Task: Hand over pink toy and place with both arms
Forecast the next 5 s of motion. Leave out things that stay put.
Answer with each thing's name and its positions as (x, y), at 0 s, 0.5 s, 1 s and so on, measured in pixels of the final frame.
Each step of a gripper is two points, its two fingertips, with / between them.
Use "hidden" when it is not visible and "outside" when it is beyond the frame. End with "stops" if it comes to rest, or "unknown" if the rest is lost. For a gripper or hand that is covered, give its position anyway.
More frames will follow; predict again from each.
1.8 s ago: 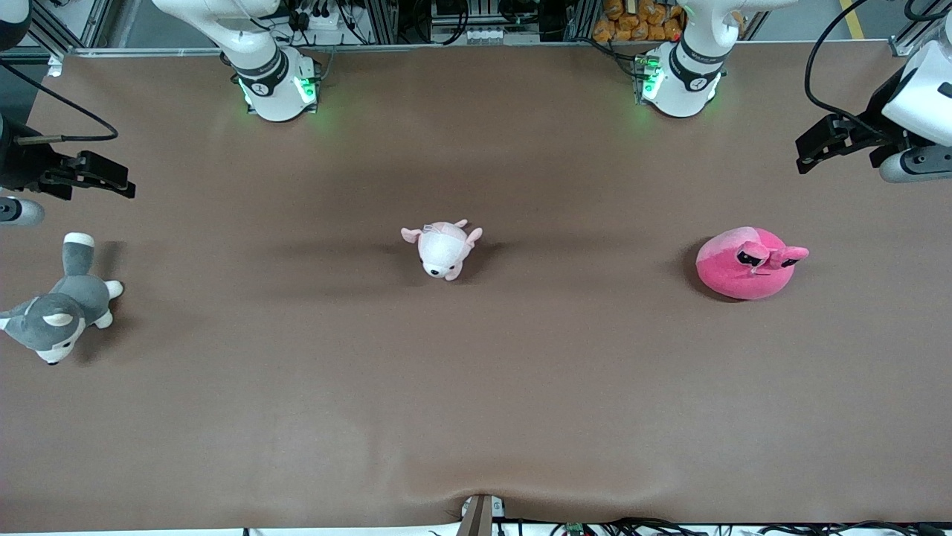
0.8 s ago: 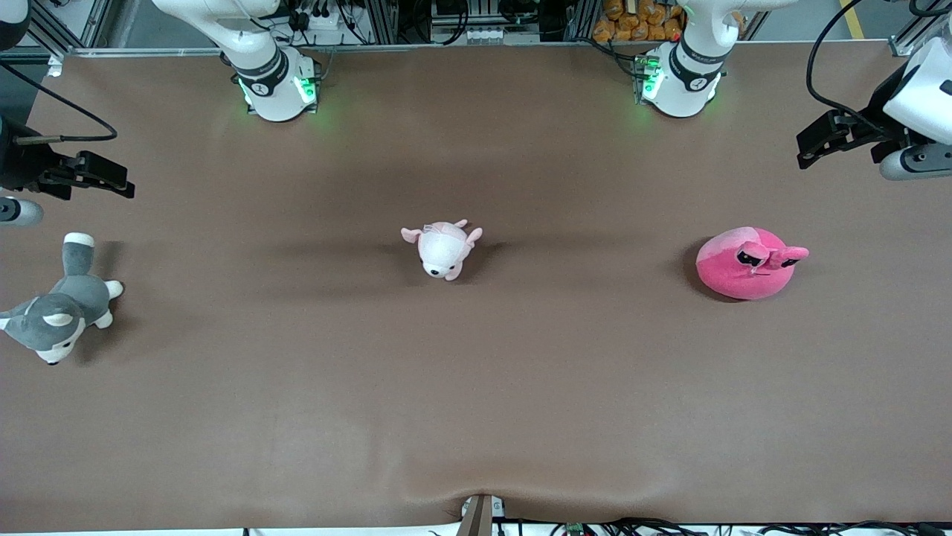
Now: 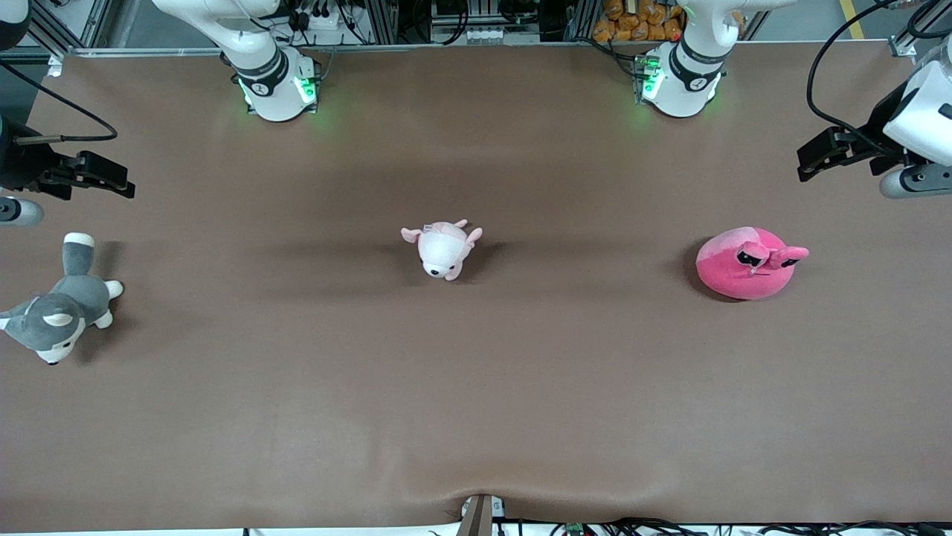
robot's left gripper: (805, 180)/(872, 172) (813, 198)/(879, 189) (798, 198)/(862, 190) (805, 192)/(867, 180) (791, 186)/(853, 174) (790, 182)/(851, 170) (821, 194)/(881, 178) (829, 210)/(878, 178) (822, 219)/(866, 183) (823, 222)/(864, 184) (831, 223)/(871, 185)

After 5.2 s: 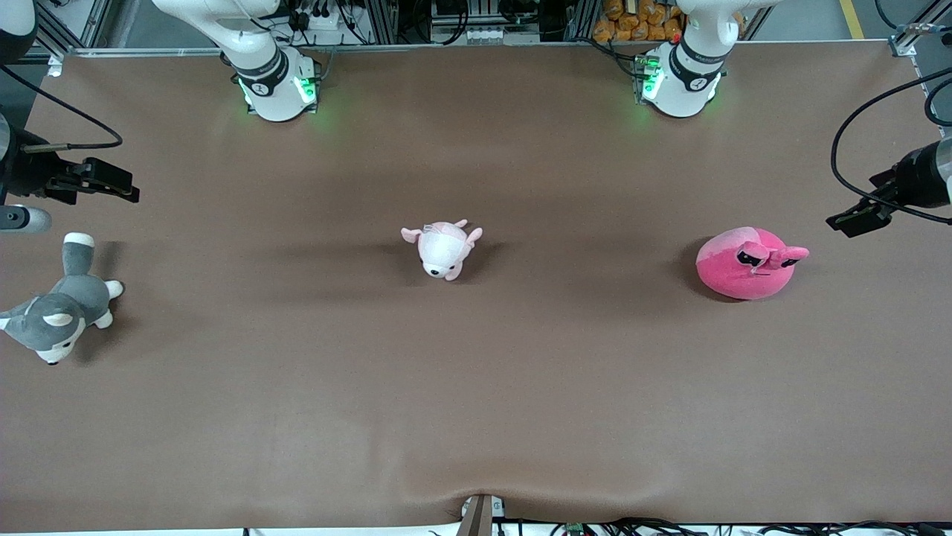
bright pink round plush toy: (748, 264) (748, 264) (748, 264) (748, 264) (748, 264) (748, 264) (748, 268) (742, 278) (703, 269) (625, 259) (536, 246)
robot's left gripper: (835, 224)/(876, 185) (857, 241)/(892, 199) (851, 259)/(877, 217) (819, 263)/(834, 219) (799, 269)/(811, 226) (794, 271)/(801, 232) (784, 259)/(785, 250) (777, 263)/(777, 257) (750, 250)/(751, 244) (672, 224)/(673, 218) (540, 214)/(540, 207)
robot's right gripper: (78, 198)/(135, 197) (78, 199)/(135, 197) (79, 199)/(135, 197) (79, 199)/(136, 197) (79, 199)/(137, 197) (80, 199)/(137, 197) (83, 199)/(140, 196) (84, 199)/(141, 196) (88, 200)/(145, 197) (189, 217)/(229, 206) (294, 231)/(321, 224)

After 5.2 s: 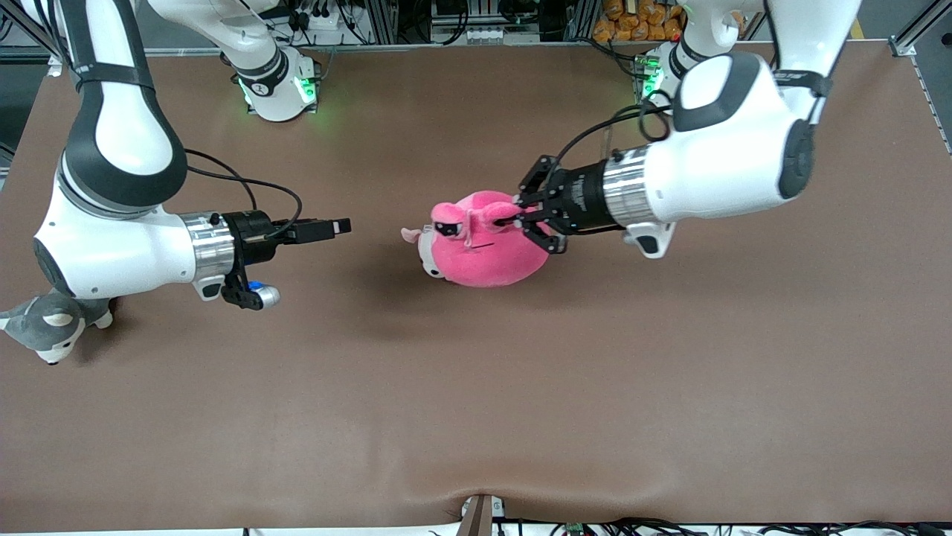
bright pink round plush toy: (489, 238) (445, 243) (440, 245) (436, 241) (442, 245) (428, 258) (336, 284) (288, 266) (266, 259) (258, 266) (256, 268)
robot's left gripper: (505, 213)/(505, 206) (456, 219)/(454, 213) (448, 223)/(447, 217) (444, 219)/(443, 213) (446, 221)/(445, 215) (449, 225)/(448, 217) (518, 254)/(514, 204) (646, 284)/(658, 232) (718, 254)/(759, 220) (772, 238)/(824, 219) (792, 211)/(851, 199)
robot's right gripper: (318, 225)/(348, 225) (338, 222)/(368, 230) (372, 222)/(407, 225) (383, 232)/(421, 225) (394, 234)/(417, 230) (388, 243)/(396, 242) (317, 268)/(322, 268) (258, 250)/(262, 251) (229, 248)/(231, 249) (220, 260)/(223, 262) (188, 262)/(210, 265)

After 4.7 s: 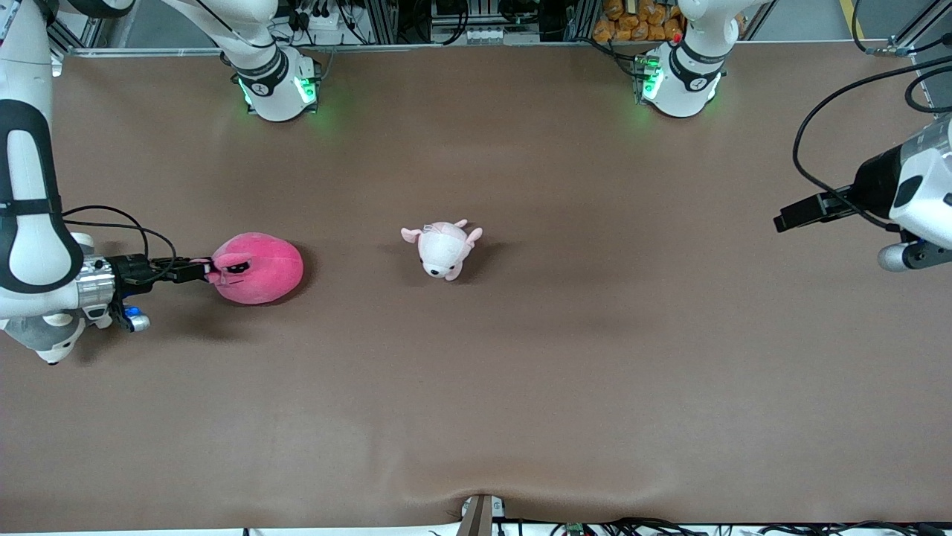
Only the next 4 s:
robot's left gripper: (782, 228)/(837, 214) (781, 189)/(842, 177) (783, 160)/(843, 148) (786, 158)/(849, 152) (788, 156)/(851, 150) (787, 153)/(850, 148) (791, 150)/(855, 145) (795, 152)/(859, 146) (802, 164)/(867, 158)
robot's right gripper: (212, 262)/(221, 265) (165, 261)/(196, 261) (146, 255)/(191, 246) (127, 223)/(176, 215) (79, 184)/(136, 183) (55, 163)/(114, 164) (52, 167)/(110, 169) stops

